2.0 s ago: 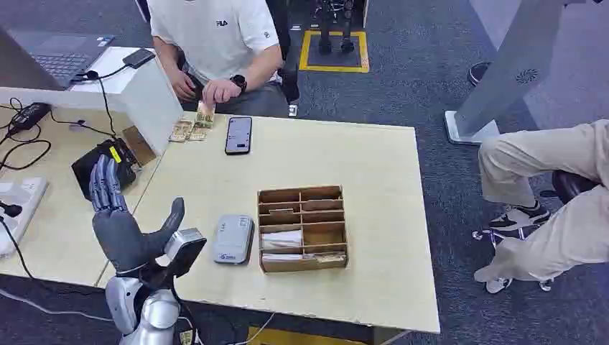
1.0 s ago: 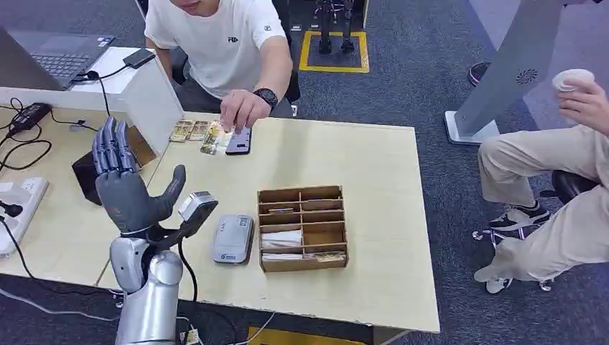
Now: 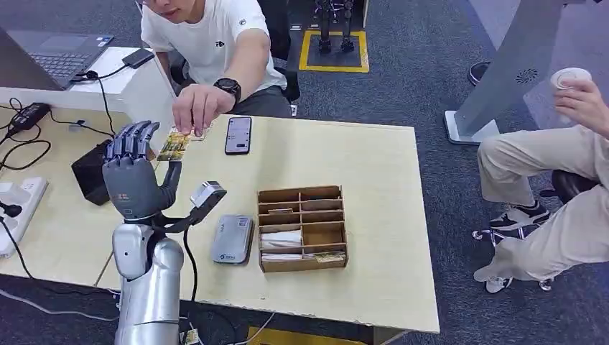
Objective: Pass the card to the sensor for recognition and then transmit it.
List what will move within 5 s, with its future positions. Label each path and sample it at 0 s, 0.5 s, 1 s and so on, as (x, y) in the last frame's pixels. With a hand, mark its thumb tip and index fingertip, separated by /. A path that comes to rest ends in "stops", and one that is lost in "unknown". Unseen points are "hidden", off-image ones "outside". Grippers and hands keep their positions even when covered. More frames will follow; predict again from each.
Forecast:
yellow picture card: (175, 145) (161, 146) hidden hidden hidden (198, 229) (206, 233) (214, 238) (217, 236) (202, 206) (203, 157)
grey card reader: (233, 239) (233, 239) (233, 239) (229, 237) (223, 235) (218, 233) stops
white handheld controller: (570, 88) (576, 89) (583, 132) (578, 154) (571, 170) (563, 187) (565, 182) (567, 176) (581, 140) (580, 90) (565, 66)
robot hand: (176, 158)/(156, 124) (163, 148)/(162, 143) (158, 149)/(156, 144) (167, 172)/(165, 167) (180, 200)/(178, 195) (193, 228)/(190, 223) (204, 236)/(201, 231) (215, 244)/(213, 239) (216, 242)/(213, 236) (194, 211)/(190, 205) (195, 166)/(189, 159)
human hand (with wristwatch) on the left: (188, 128)/(183, 132) (188, 128)/(178, 132) (265, 156)/(264, 166) (264, 171)/(263, 183) (244, 182)/(239, 196) (224, 193)/(216, 210) (234, 175)/(230, 187) (244, 157)/(244, 165) (248, 142)/(248, 150) (229, 133)/(237, 144) (199, 134)/(220, 151)
human hand on the right: (578, 79)/(559, 82) (586, 80)/(568, 84) (590, 126)/(574, 132) (582, 148)/(567, 155) (572, 163)/(556, 172) (561, 178)/(546, 189) (566, 172)/(549, 182) (571, 166)/(551, 174) (586, 131)/(565, 137) (584, 83)/(564, 87) (570, 59)/(549, 63)

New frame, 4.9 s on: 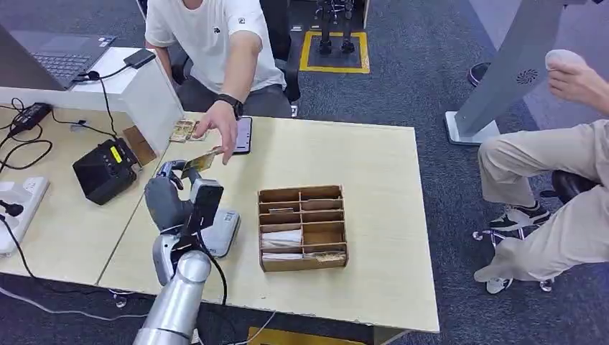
yellow picture card: (201, 161) (214, 141) (190, 123) (182, 130) stops
white handheld controller: (565, 66) (564, 67) (607, 67) hidden hidden hidden hidden hidden hidden (602, 94) (600, 97)
robot hand: (191, 170)/(187, 164) (209, 154)/(200, 142) (217, 168)/(179, 121) (238, 193)/(174, 146) (270, 219)/(257, 169) (273, 216)/(273, 165) (275, 213)/(290, 161) (277, 212)/(300, 161) (277, 213)/(298, 168) (277, 212)/(297, 173) (277, 211)/(297, 173)
human hand (with wristwatch) on the left: (195, 135)/(221, 152) (216, 131)/(219, 144) (191, 116)/(182, 115) (184, 124)/(182, 134) (178, 132)/(181, 143) (206, 138)/(210, 147) (234, 145)/(239, 152) (251, 149)/(257, 154) stops
human hand on the right: (570, 59)/(549, 63) (568, 59)/(547, 62) (607, 62)/(600, 68) outside outside outside outside outside outside (602, 82)/(588, 89) (600, 84)/(586, 92)

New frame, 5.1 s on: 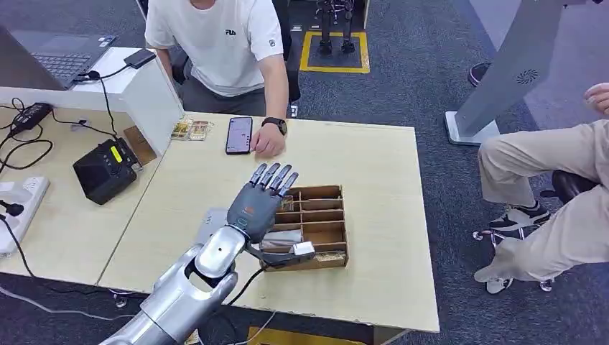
brownish picture card: (281, 206) (281, 206) (281, 206) (281, 206) hidden hidden hidden hidden hidden (248, 183) (244, 164)
white handheld controller: (599, 97) (599, 99) (597, 100) (596, 101) (596, 101) (595, 102) (599, 93) (604, 82) (594, 73) (580, 65) (560, 61)
robot hand: (277, 211)/(297, 173) (278, 210)/(294, 184) (278, 210)/(294, 183) (278, 210)/(290, 192) (278, 211)/(285, 204) (279, 209)/(286, 204) (279, 212)/(285, 207) (277, 216)/(282, 210) (264, 203)/(265, 196) (248, 186)/(244, 178) (241, 165)/(236, 154)
human hand (with wristwatch) on the left: (252, 148)/(257, 154) (252, 148)/(257, 154) (252, 148)/(257, 154) (252, 148)/(257, 154) (251, 148)/(257, 154) (252, 148)/(258, 155) (252, 149)/(258, 155) (252, 149)/(258, 155) (250, 142)/(255, 149) (247, 133)/(252, 142) (251, 142)/(255, 151)
human hand on the right: (599, 85)/(585, 92) (598, 87)/(583, 94) (596, 88)/(582, 96) (596, 89)/(581, 97) (596, 90)/(580, 97) (595, 90)/(580, 98) (599, 83)/(586, 90) (605, 73)/(594, 79) (600, 64)/(582, 70) (593, 55)/(564, 62) (577, 52)/(543, 59)

